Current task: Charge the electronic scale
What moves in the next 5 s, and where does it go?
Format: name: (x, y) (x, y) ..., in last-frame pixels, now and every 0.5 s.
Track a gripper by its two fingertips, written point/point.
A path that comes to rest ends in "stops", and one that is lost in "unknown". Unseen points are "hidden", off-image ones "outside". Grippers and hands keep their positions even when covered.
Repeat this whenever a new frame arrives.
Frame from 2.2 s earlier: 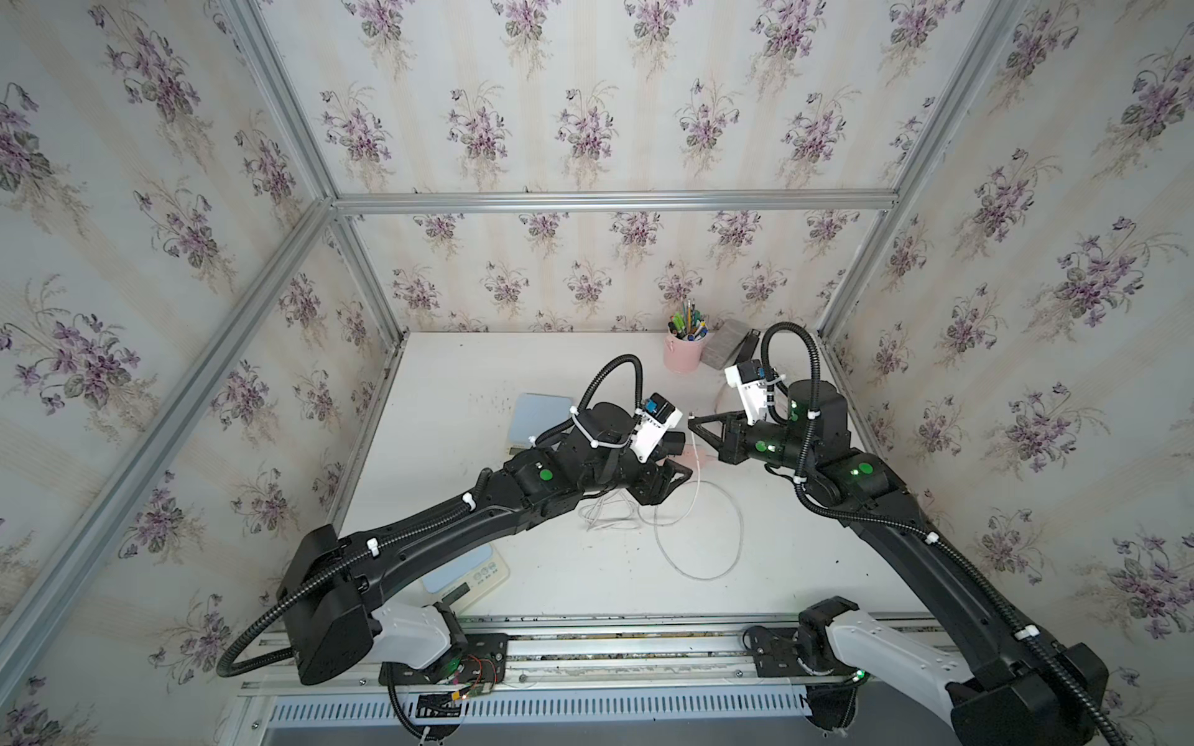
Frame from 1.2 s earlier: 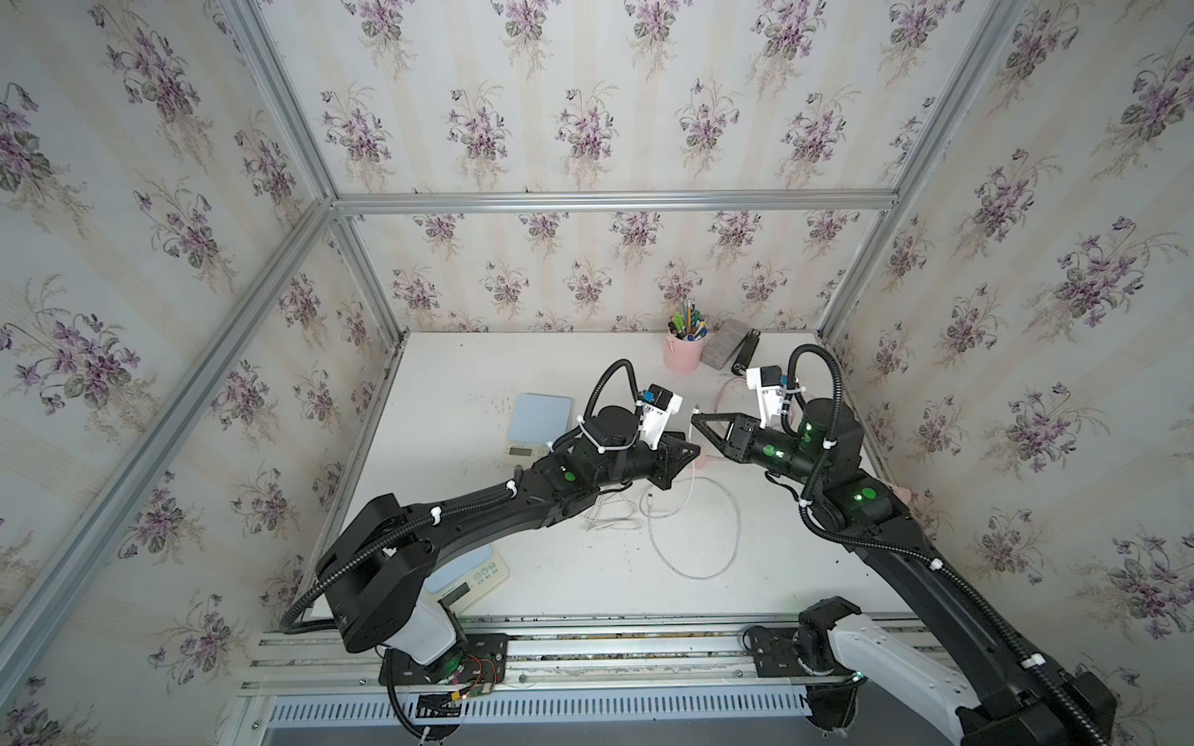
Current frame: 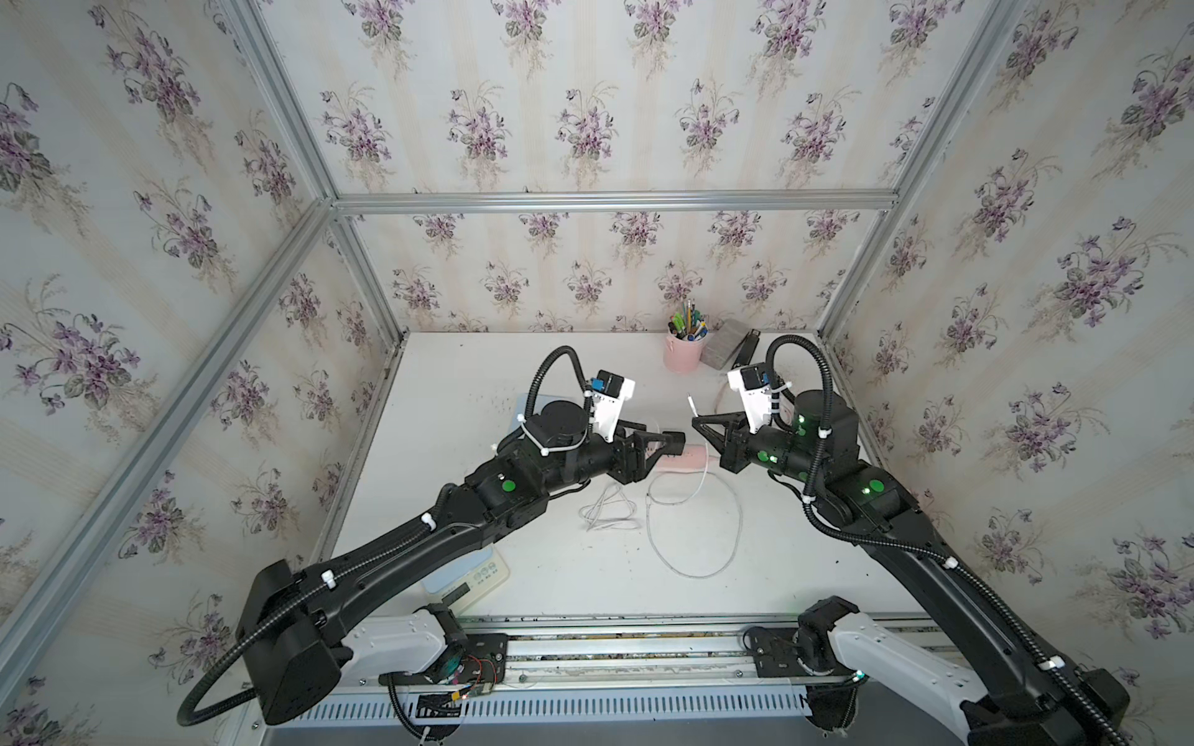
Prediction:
white charging cable: (694, 511) (693, 513) (692, 515) (691, 513) (691, 510) (692, 507) (692, 505) (692, 504) (693, 502) (703, 485) (703, 488)
robot's left gripper: (646, 428)/(670, 439) (656, 427)/(674, 424) (651, 439)/(661, 436) (655, 440)/(657, 440) (650, 412)/(651, 412) (649, 397)/(650, 397) (658, 396)/(659, 396) (659, 396)/(660, 396) (658, 395)/(658, 396) (580, 391)/(608, 405) (579, 419)/(607, 425)
robot's right gripper: (694, 421)/(695, 421) (672, 449)/(673, 448) (668, 455)/(669, 453) (663, 463)/(670, 453) (690, 428)/(702, 418) (680, 422)/(677, 418) (672, 411)/(670, 410) (670, 403)/(669, 402) (665, 402)/(665, 402) (658, 377)/(659, 376) (669, 420)/(670, 419)

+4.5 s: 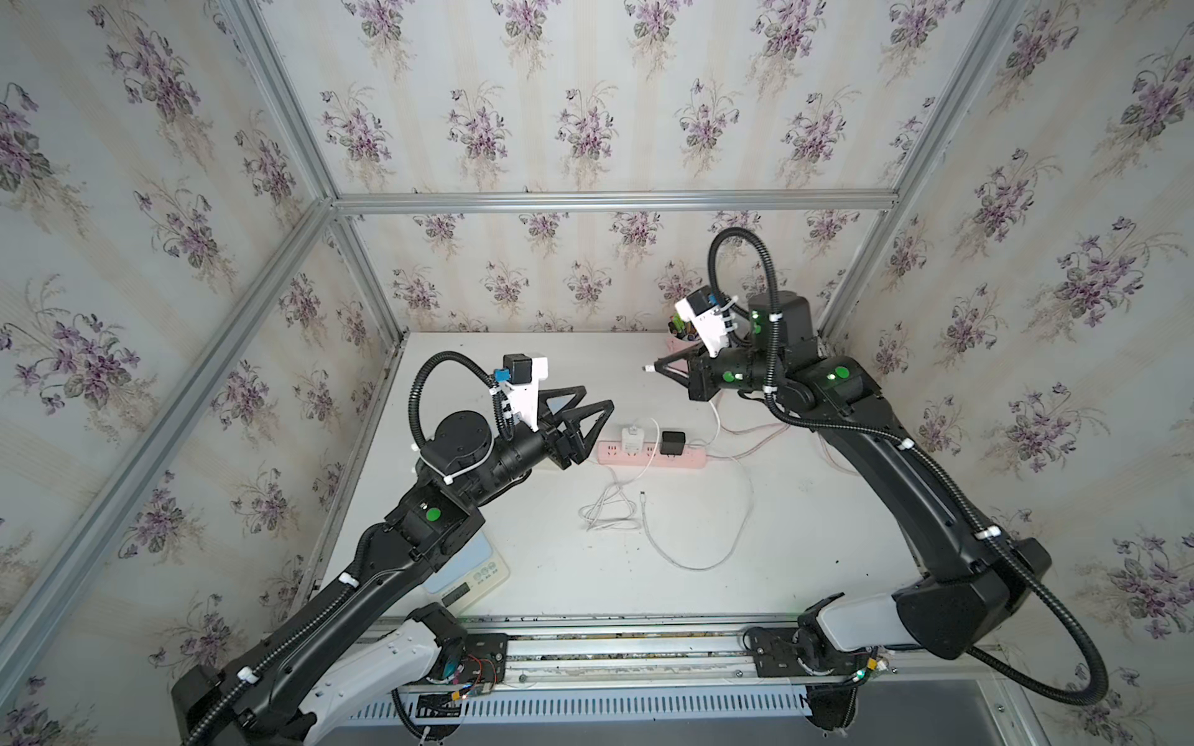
robot's left gripper: (585, 389)/(611, 403) (577, 418)/(606, 425) (593, 436)/(620, 436) (602, 441)/(627, 438) (602, 446)/(627, 443) (600, 425)/(625, 431) (650, 410)/(659, 433) (664, 434)/(668, 454) (671, 440)/(674, 458) (665, 453)/(667, 471) (664, 455)/(666, 472)
robot's right gripper: (657, 367)/(658, 366) (668, 421)/(669, 420) (679, 420)/(679, 418) (675, 429)/(676, 428) (680, 431)/(680, 429) (678, 418)/(678, 416) (681, 447)/(682, 445) (680, 450)/(680, 448) (683, 456)/(683, 454) (678, 456)/(678, 454) (673, 451)/(673, 449)

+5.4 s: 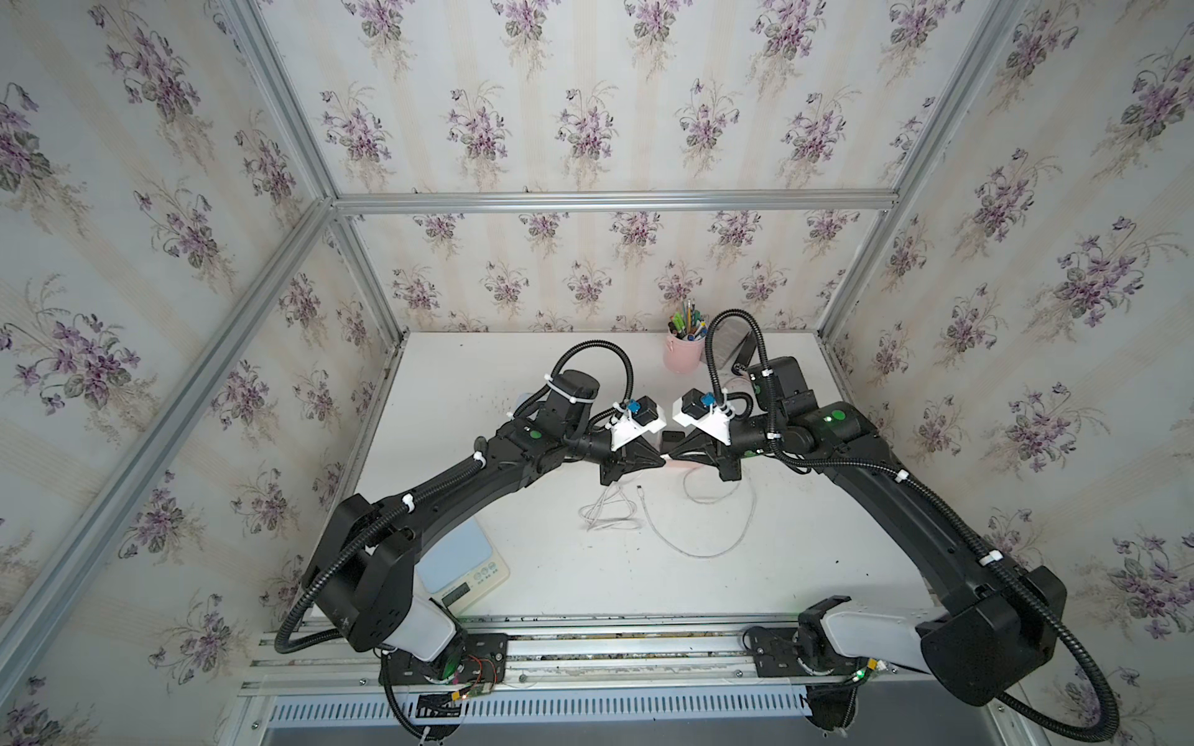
robot's left gripper: (664, 461)/(664, 463) (666, 446)/(667, 448) (680, 423)/(681, 424) (684, 421)/(685, 422) (629, 409)/(642, 421) (610, 409)/(624, 414) (607, 425)/(622, 426) stops
robot's right gripper: (672, 454)/(672, 452) (684, 422)/(696, 405) (681, 421)/(682, 416) (682, 410)/(682, 410) (684, 423)/(685, 422) (673, 423)/(674, 422) (674, 429)/(674, 427) stops

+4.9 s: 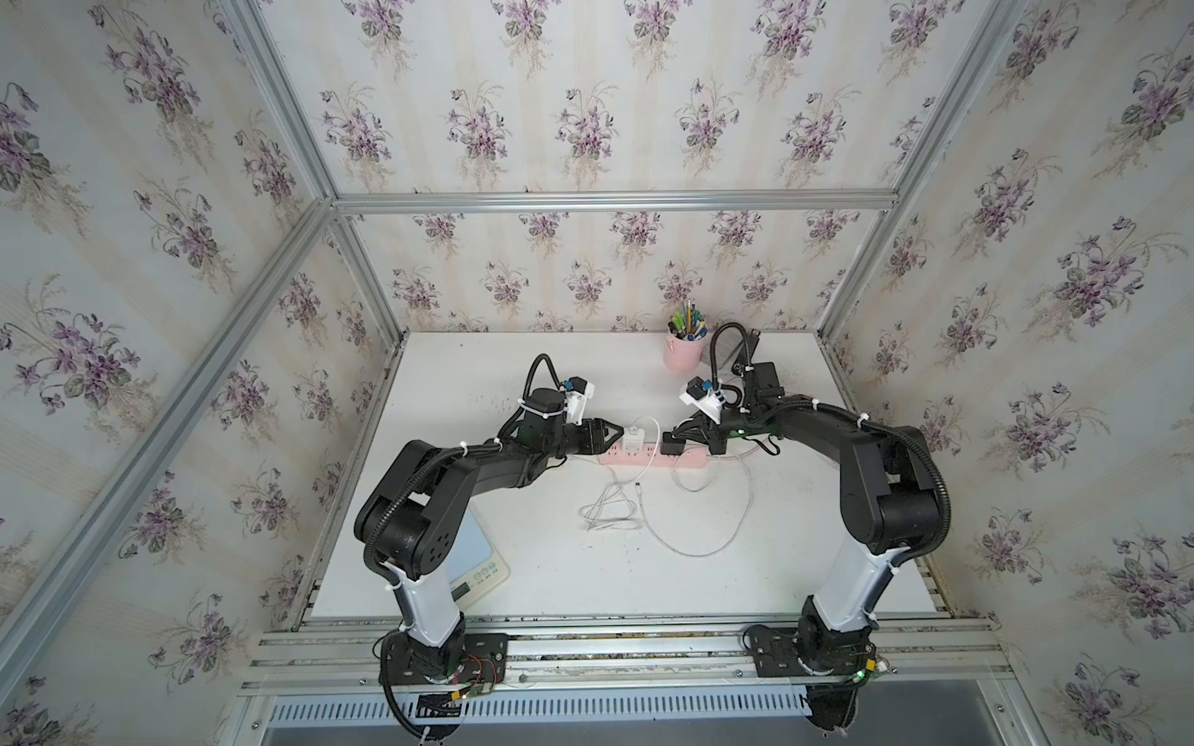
electronic scale with blue top: (459, 556) (459, 556) (459, 556) (459, 556) (459, 556) (459, 556) (459, 556) (459, 556) (462, 553) (496, 528) (504, 522)
robot's left gripper: (609, 432)/(623, 432) (607, 430)/(622, 430) (588, 419)/(612, 424) (529, 416)/(572, 420) (431, 488)/(480, 468) (405, 566)/(447, 527) (463, 518)/(501, 489) (433, 501)/(475, 470) (415, 572)/(451, 529) (470, 512)/(505, 481) (532, 455)/(558, 450)
robot's right gripper: (676, 436)/(676, 435) (672, 440)/(673, 439) (675, 423)/(684, 408) (676, 411)/(689, 398) (666, 514)/(678, 506) (638, 537)/(656, 524) (652, 529)/(653, 528) (667, 521)/(668, 521) (664, 504)/(665, 503) (645, 503)/(646, 502) (630, 491)/(631, 490)

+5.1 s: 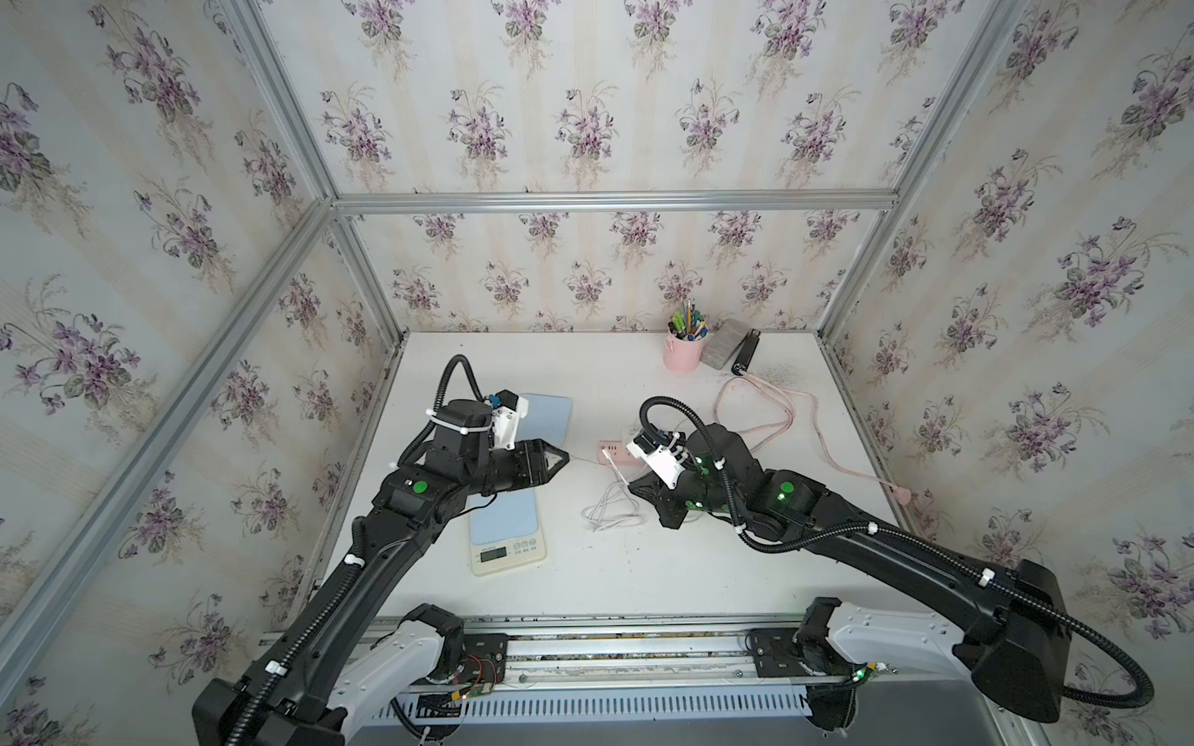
robot's left gripper: (547, 461)/(567, 456) (581, 461)/(595, 453) (598, 455)/(600, 453) (588, 461)/(589, 460) (581, 463)/(583, 462) (505, 469)/(546, 451) (454, 520)/(500, 500) (454, 526)/(500, 505) (472, 528)/(512, 510) stops
robot's right gripper: (630, 488)/(631, 487) (623, 497)/(624, 495) (620, 495)/(620, 494) (599, 485)/(610, 471) (587, 479)/(588, 477) (586, 480)/(587, 478) (570, 536)/(570, 535) (563, 551)/(564, 550) stops

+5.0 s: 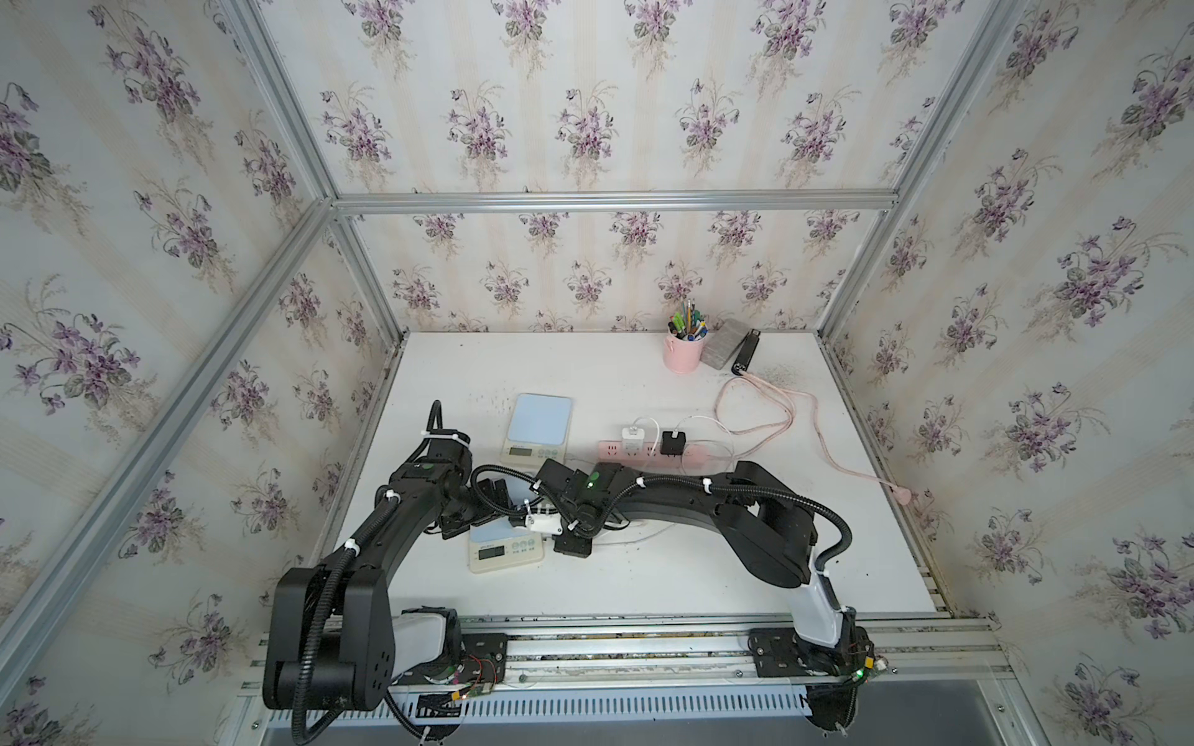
robot's left gripper: (473, 525)/(513, 509) (477, 522)/(516, 506) (483, 519)/(517, 503) (488, 524)/(517, 504) (489, 531)/(513, 510) (488, 536)/(510, 514) (471, 489)/(514, 465) (442, 440)/(492, 443) (459, 446)/(504, 450) (466, 435)/(509, 437) (471, 434)/(514, 437)
robot's right gripper: (560, 544)/(560, 542) (558, 551)/(558, 549) (557, 552)/(557, 551) (560, 558)/(561, 557) (564, 561)/(564, 560) (562, 565)/(562, 563) (556, 518)/(577, 483) (770, 395)/(824, 405) (778, 446)/(828, 459) (765, 420)/(812, 429) (763, 424)/(810, 432)

